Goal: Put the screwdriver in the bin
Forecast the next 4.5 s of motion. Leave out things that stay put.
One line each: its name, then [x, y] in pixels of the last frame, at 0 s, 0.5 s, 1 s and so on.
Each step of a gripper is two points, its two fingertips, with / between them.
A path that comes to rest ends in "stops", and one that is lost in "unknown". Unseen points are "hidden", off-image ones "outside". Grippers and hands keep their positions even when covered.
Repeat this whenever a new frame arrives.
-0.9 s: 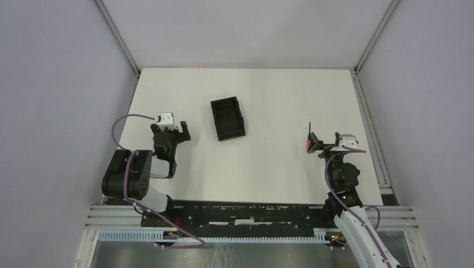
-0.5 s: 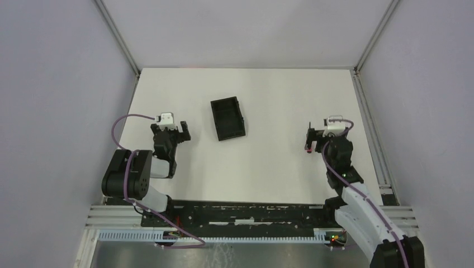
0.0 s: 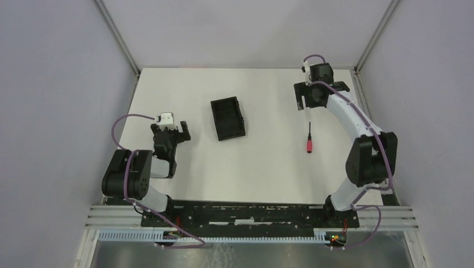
red-handled screwdriver: [310, 138] [310, 138] [317, 87] [258, 91] [233, 104] [228, 117] [228, 121] stops
robot's right gripper: [301, 106]/[319, 103] [309, 141]/[311, 141] [318, 91]/[318, 91] [269, 94]/[269, 94] [224, 103]/[225, 103] [227, 119]/[233, 114] [222, 100]/[241, 89] [265, 111]/[287, 100] [298, 142]/[320, 137] [299, 142]/[320, 139]

